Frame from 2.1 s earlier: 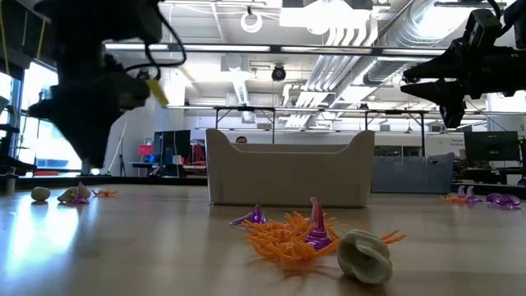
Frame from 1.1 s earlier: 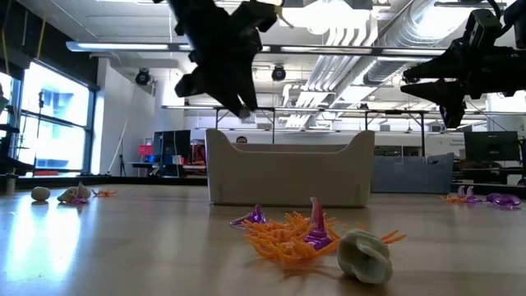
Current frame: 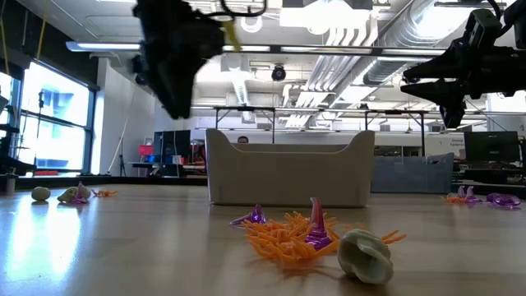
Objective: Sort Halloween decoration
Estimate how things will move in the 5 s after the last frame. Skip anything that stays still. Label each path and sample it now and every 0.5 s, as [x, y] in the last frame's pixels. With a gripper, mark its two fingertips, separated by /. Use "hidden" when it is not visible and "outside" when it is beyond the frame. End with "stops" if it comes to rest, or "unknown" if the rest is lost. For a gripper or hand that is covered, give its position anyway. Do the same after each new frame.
small pale skull: [40, 194] [40, 194] [40, 194] [40, 194] [40, 194] [40, 194] [40, 193] [41, 184] [56, 158] [113, 121] [184, 99]
robot's left gripper: [169, 115]/[177, 115] [84, 119]/[92, 122] [46, 146]/[59, 150] [37, 181]/[50, 184] [37, 197]/[50, 201] [38, 197]/[50, 200] [42, 198]/[46, 199] [38, 186]/[42, 187] [56, 163]/[61, 163] [126, 119]/[130, 117] [202, 100]/[206, 98]

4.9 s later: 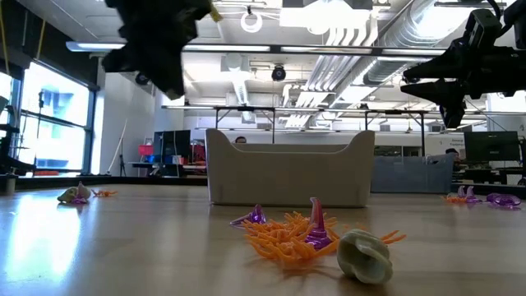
small pale skull: [173, 93] [227, 123] hidden hidden hidden hidden hidden hidden hidden hidden hidden
small pale skull: [69, 196] [69, 196] [69, 196] [69, 196] [69, 196] [69, 196] [69, 196] [69, 196] [69, 196] [69, 196] [20, 200]
beige plastic bin: [289, 170] [289, 170] [289, 170] [288, 170] [281, 170] stops
robot's left gripper: [187, 98]/[191, 96] [247, 123]/[250, 121] [253, 172]/[256, 171] [252, 180]/[255, 179] [248, 181]/[260, 179] [256, 149]/[268, 145] [171, 100]/[180, 98] [93, 147]/[103, 152] [78, 184]/[89, 189] [76, 197]/[87, 203] [84, 200]/[86, 201]

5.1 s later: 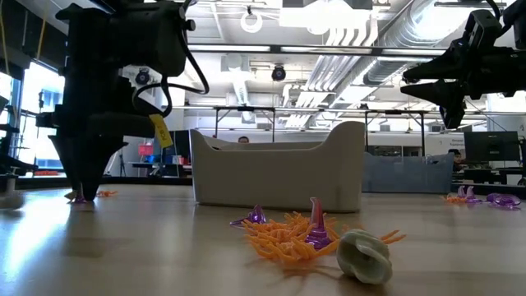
robot's left gripper: [84, 200]/[87, 201] [101, 174]/[105, 175] [168, 109]/[171, 106] [239, 90]/[242, 86] [272, 123]/[275, 120] [276, 162]/[279, 161] [273, 165]/[281, 161] [274, 135]/[285, 127] [189, 83]/[198, 76] [71, 110]/[77, 109] [22, 117]/[18, 108]

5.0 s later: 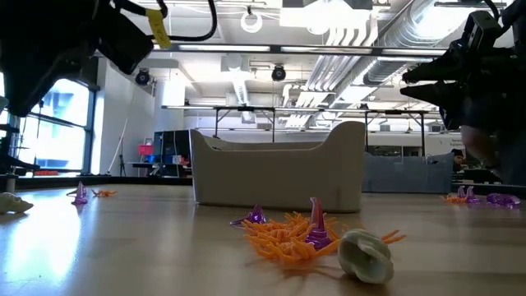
robot's left gripper: [22, 117]/[18, 108] [52, 167]/[56, 159] [33, 174]/[36, 166] [14, 203]/[15, 198] [20, 204]/[22, 201] [15, 212]/[19, 211] [18, 211]/[19, 211] [27, 211]/[30, 211] outside/[5, 200] outside outside

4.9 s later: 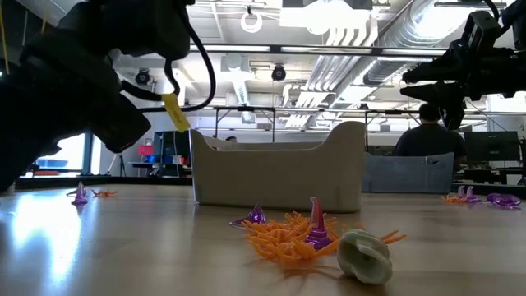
small pale skull: hidden hidden hidden hidden hidden hidden [98, 147] [176, 126] [239, 109] hidden hidden
robot's left gripper: outside outside outside outside [16, 218]/[19, 218] [55, 197]/[58, 197] [120, 133]/[124, 131] [214, 103]/[217, 99] [249, 121]/[251, 117] [272, 137]/[276, 132] [271, 145]/[276, 143]

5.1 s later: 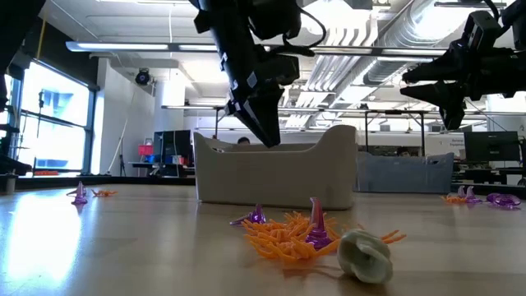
orange plastic spider: [104, 193] [104, 193] [104, 193] [104, 193] [104, 193] [104, 193] [105, 193] [114, 193] [127, 193] stops
robot's left gripper: [270, 145]/[275, 143] [271, 140]/[277, 137] [201, 103]/[206, 101] [134, 147]/[140, 146] [103, 177]/[112, 178] [102, 193]/[111, 193] [106, 195]/[111, 195] [124, 187]/[125, 187] [140, 157]/[140, 157] [132, 164]/[136, 163] [127, 196]/[131, 199]

